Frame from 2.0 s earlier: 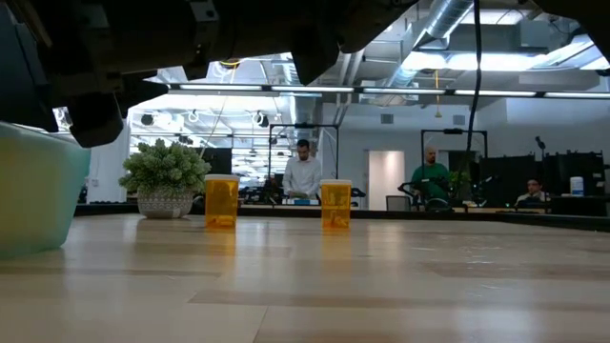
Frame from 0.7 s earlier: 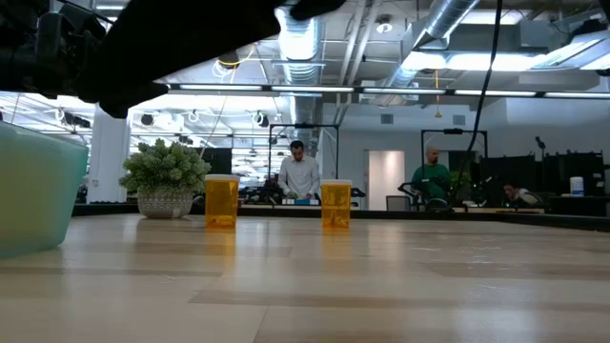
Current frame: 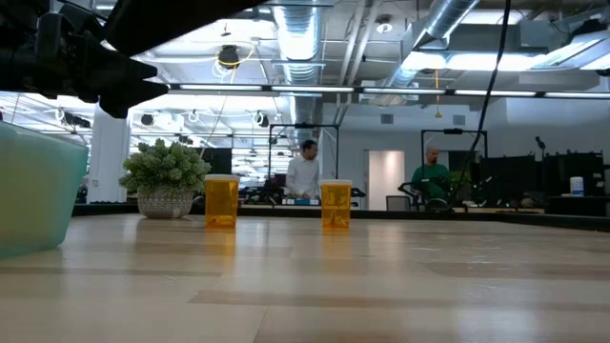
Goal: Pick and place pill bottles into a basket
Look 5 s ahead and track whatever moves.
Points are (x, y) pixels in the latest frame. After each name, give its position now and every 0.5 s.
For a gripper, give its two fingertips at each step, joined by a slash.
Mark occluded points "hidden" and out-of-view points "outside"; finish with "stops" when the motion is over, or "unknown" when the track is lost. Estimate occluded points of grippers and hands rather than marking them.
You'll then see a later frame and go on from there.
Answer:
robot's right gripper: (126, 50)/(111, 42) outside/(119, 27) outside outside outside outside outside outside outside outside outside

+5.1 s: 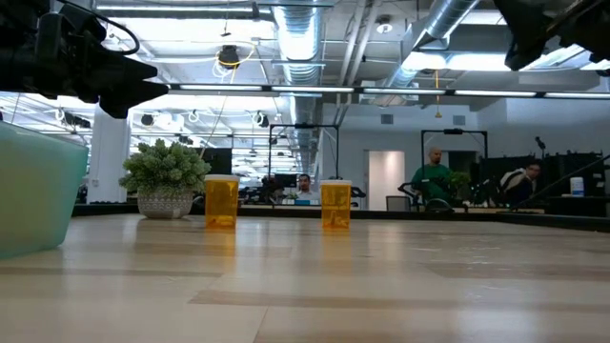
robot's right gripper: outside (488, 14)/(470, 41) (481, 58)/(467, 76) (492, 40)/(472, 63) (488, 58)/(470, 79) (493, 98)/(474, 115) (498, 98)/(476, 114) (554, 90)/(505, 112) (533, 97)/(493, 115) (525, 57)/(486, 76) (526, 33)/(490, 55)

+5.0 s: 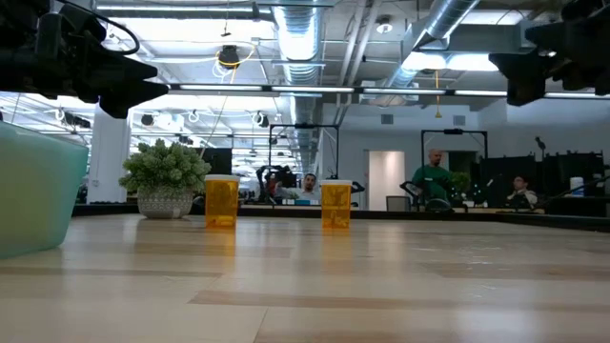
orange pill bottle with white cap: (221, 201) (221, 201) (221, 201) (221, 201) (221, 201) (221, 201) (221, 201) (221, 201) (206, 169) (182, 117) (116, 53)
robot's left gripper: (167, 91)/(157, 76) (167, 91)/(157, 76) (167, 91)/(157, 76) (167, 83)/(156, 65) (187, 123)/(180, 115) (196, 178)/(187, 178) (215, 192)/(210, 196) (226, 192)/(224, 196) (227, 189)/(226, 192) (209, 127)/(206, 122) (134, 57)/(115, 28)
robot's right gripper: (526, 33)/(490, 55) (522, 59)/(487, 80) stops

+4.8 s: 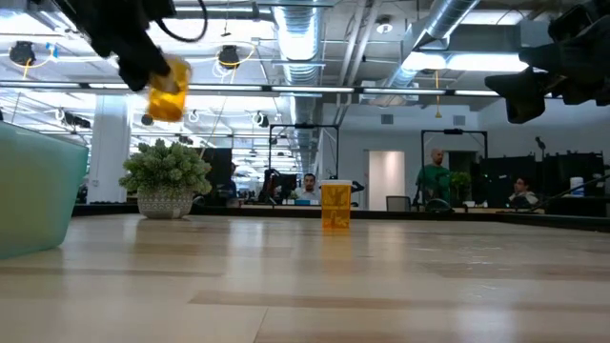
orange pill bottle with white cap: (169, 89) (71, 23) hidden hidden hidden hidden hidden hidden hidden hidden hidden
robot's left gripper: (178, 90)/(169, 75) (75, 20)/outside outside outside outside outside outside outside outside outside outside

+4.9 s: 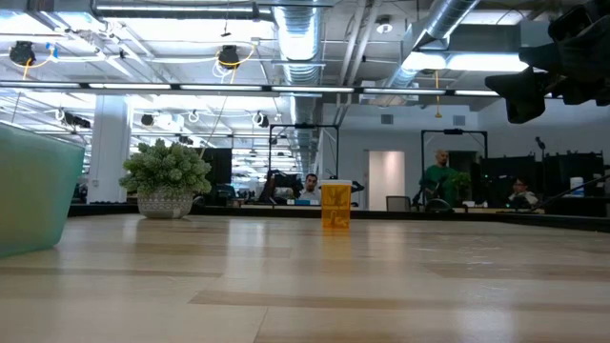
orange pill bottle with white cap: hidden hidden hidden (120, 207) (271, 198) (344, 203) (343, 210) stops
translucent green basket: (31, 189) (41, 189) (50, 189) (116, 183) (207, 173) (244, 188) (245, 201) stops
robot's left gripper: outside outside outside outside (200, 99)/(200, 99) (226, 149)/(226, 149) (240, 152)/(228, 152) (240, 52)/(216, 36) (127, 43)/(112, 37) (82, 102)/(72, 102) (52, 82)/(12, 67)

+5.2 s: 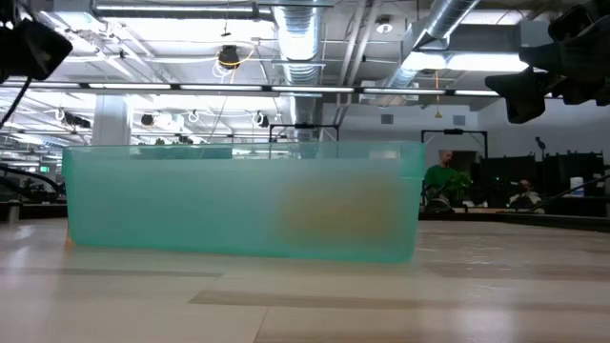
robot's left gripper: (43, 71)/outside (67, 21)/outside (104, 17)/outside (127, 38)/(98, 15) (144, 67)/(124, 49) (136, 119)/(122, 102) (119, 136)/(102, 118) (113, 160)/(99, 152) (105, 150)/(86, 131) (109, 176)/(88, 168) (123, 159)/(106, 153)

